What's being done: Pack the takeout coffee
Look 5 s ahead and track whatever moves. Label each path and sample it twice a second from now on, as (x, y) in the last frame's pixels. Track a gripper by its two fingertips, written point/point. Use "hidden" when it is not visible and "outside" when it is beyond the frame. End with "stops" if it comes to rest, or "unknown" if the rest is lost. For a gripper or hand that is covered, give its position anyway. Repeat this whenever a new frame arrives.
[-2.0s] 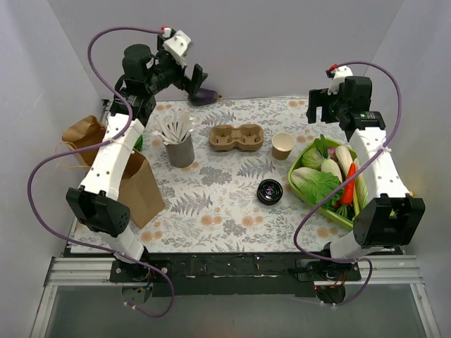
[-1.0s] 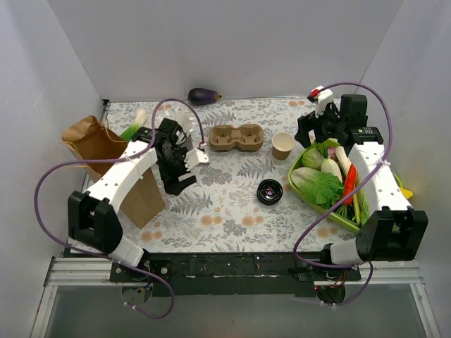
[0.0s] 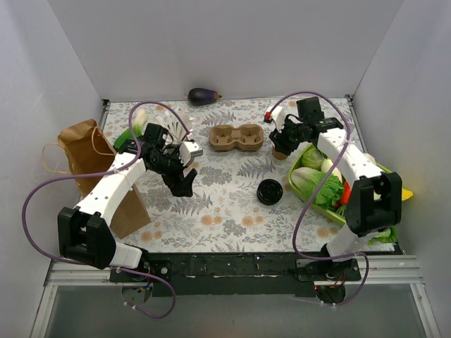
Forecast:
brown paper cup: (283, 146) (283, 146) (272, 150) (240, 176) (235, 196) (233, 202) stops
robot's left gripper: (183, 179)/(192, 195) (186, 177)/(196, 192) (185, 178)/(195, 193) (177, 175)/(195, 183) (183, 184)/(202, 190) (184, 184)/(203, 191) (191, 185)/(208, 194) (194, 180)/(209, 191) (195, 177)/(210, 188) (196, 174)/(212, 184) (197, 174)/(212, 185)
robot's right gripper: (276, 150)/(282, 140) (276, 147)/(278, 143) (274, 149)/(274, 149) (244, 179)/(244, 179) (242, 206)/(242, 206) (238, 210)/(237, 208) (258, 189)/(256, 176) (275, 182)/(277, 172) (273, 181)/(275, 170) (274, 184)/(275, 178) (275, 183)/(275, 181)

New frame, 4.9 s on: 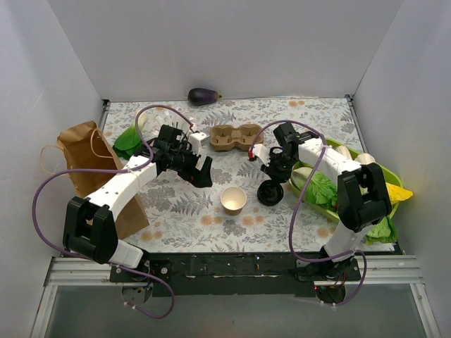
black plastic lid: (270, 192) (268, 178) (270, 171) (271, 167) (271, 167) (271, 167) (271, 168) (271, 168) (257, 141) (242, 141) (238, 167)
robot's left gripper: (197, 174)/(212, 185) (201, 160)/(215, 174) (210, 154)/(216, 177) (206, 156)/(218, 176) (206, 154)/(218, 174) (206, 154)/(219, 173) (206, 154)/(219, 173) (206, 154)/(219, 173) (205, 158)/(217, 178) (201, 169)/(211, 191) (204, 184)/(212, 208)
robot's right gripper: (275, 183)/(275, 181) (272, 169)/(272, 169) (269, 170)/(270, 165) (276, 181)/(275, 175) (275, 178)/(273, 172) (276, 178)/(274, 172) (275, 180)/(273, 174) (275, 177)/(274, 175) (258, 155)/(258, 153) (241, 149)/(241, 148) (239, 166)/(239, 166)

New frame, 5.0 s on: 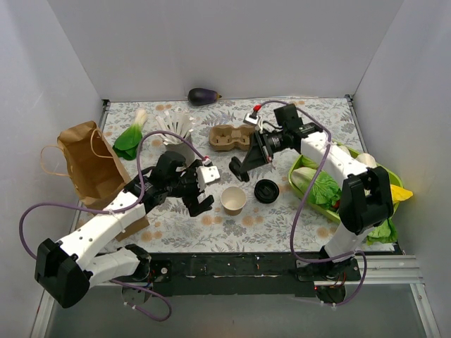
black plastic lid: (238, 169) (239, 180) (233, 187) (233, 189) (234, 191) stops
robot's left gripper: (204, 184)/(212, 208) (207, 190)/(216, 214) (210, 190)/(220, 211) (209, 189)/(223, 202) (213, 195)/(227, 204) stops
robot's right gripper: (239, 169)/(239, 169) (239, 180)/(238, 181) (232, 185)/(232, 186) (233, 188)/(232, 189) (233, 190)/(233, 190) (233, 190)/(233, 191) (234, 189)/(234, 190) (236, 188)/(236, 188) (238, 187)/(238, 188) (240, 187)/(240, 188) (241, 186)/(241, 187)

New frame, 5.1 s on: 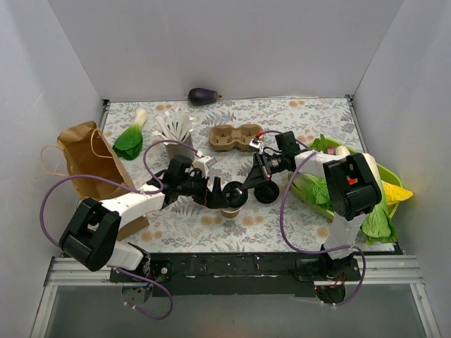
black plastic lid: (235, 194) (233, 196) (232, 199) (230, 201) (230, 202) (229, 203) stops
robot's left gripper: (215, 199)/(229, 205) (217, 200)/(230, 206) (217, 200)/(229, 208) (216, 201)/(228, 210) (215, 203)/(227, 212) (216, 203)/(227, 213) (215, 204)/(226, 214) (212, 202)/(223, 209) (211, 205)/(222, 209) (210, 208)/(221, 209) (212, 210)/(222, 211)
robot's right gripper: (241, 186)/(241, 187) (242, 189)/(242, 189) (241, 191)/(241, 191) (239, 194)/(240, 194) (239, 196)/(240, 196) (239, 199)/(240, 198) (239, 200)/(240, 199) (237, 199)/(239, 197) (234, 203)/(238, 203) (232, 206)/(236, 207) (232, 206)/(236, 207)

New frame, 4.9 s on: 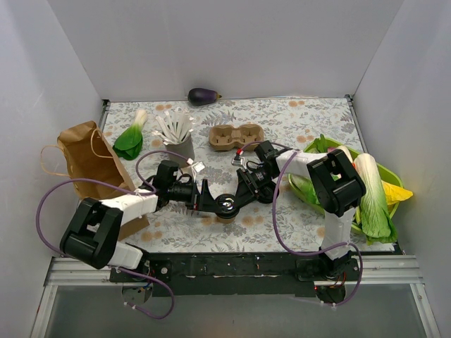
robot's left gripper: (212, 209)/(221, 211) (213, 211)/(221, 211) (212, 215)/(219, 210) (211, 213)/(217, 208) (210, 211)/(216, 207) (211, 211)/(217, 206) (210, 211)/(215, 202) (209, 210)/(214, 204) (207, 205)/(214, 203) (203, 201)/(212, 199) (201, 197)/(209, 194)
robot's right gripper: (232, 206)/(236, 207) (233, 206)/(237, 207) (232, 205)/(236, 207) (230, 203)/(235, 204) (224, 195)/(228, 199) (223, 195)/(227, 200) (224, 194)/(227, 202) (221, 194)/(224, 200) (220, 191)/(224, 188) (223, 195)/(228, 192) (223, 197)/(228, 193)

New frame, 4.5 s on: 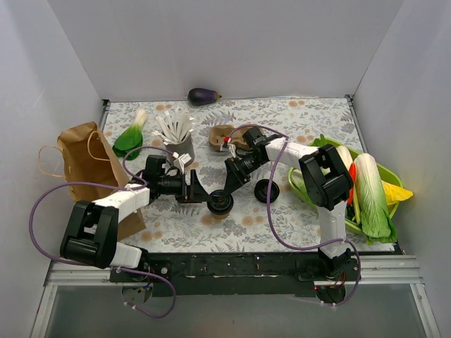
robot's left gripper: (202, 201)/(212, 199) (201, 196)/(209, 193) (198, 200)/(206, 195) (199, 201)/(208, 196) (200, 202)/(208, 197) (199, 201)/(209, 197) (199, 201)/(208, 198) (204, 208)/(213, 206) (206, 211)/(214, 206) (205, 193)/(214, 195) (195, 142)/(210, 152)
robot's right gripper: (223, 195)/(228, 192) (224, 197)/(228, 193) (224, 196)/(228, 193) (224, 196)/(228, 193) (224, 197)/(228, 194) (224, 197)/(228, 195) (225, 196)/(229, 192) (227, 196)/(231, 191) (229, 197)/(233, 194) (230, 185)/(233, 174) (241, 185)/(238, 163)

